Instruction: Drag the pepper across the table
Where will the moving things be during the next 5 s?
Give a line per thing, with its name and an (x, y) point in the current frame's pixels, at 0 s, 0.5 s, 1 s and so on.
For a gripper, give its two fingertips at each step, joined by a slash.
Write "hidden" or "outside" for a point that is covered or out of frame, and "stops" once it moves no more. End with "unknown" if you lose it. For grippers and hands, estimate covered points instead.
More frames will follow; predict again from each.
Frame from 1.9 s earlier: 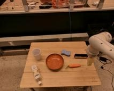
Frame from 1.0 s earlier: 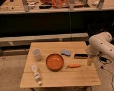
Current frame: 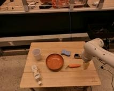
robot's right gripper: (84, 69)/(79, 57) (82, 70)/(77, 59) (81, 71)/(75, 60) (79, 72)/(73, 61) (78, 72)/(73, 62) (77, 72)/(72, 62) (77, 72)/(72, 61) (76, 72)/(72, 61) (75, 71)/(72, 63) (75, 69)/(72, 63) (72, 66)/(72, 65)

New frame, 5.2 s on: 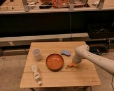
orange toy carrot: (74, 65) (75, 65) (77, 65) (77, 65) (78, 65) (79, 65) (80, 65) (81, 65) stops
robot's right gripper: (73, 65)/(73, 65) (74, 64)/(74, 64) (75, 64)/(75, 64) (77, 65)/(76, 64) (78, 65)/(77, 64) (79, 65)/(79, 64) (80, 65)/(79, 65) (80, 66)/(80, 65) stops

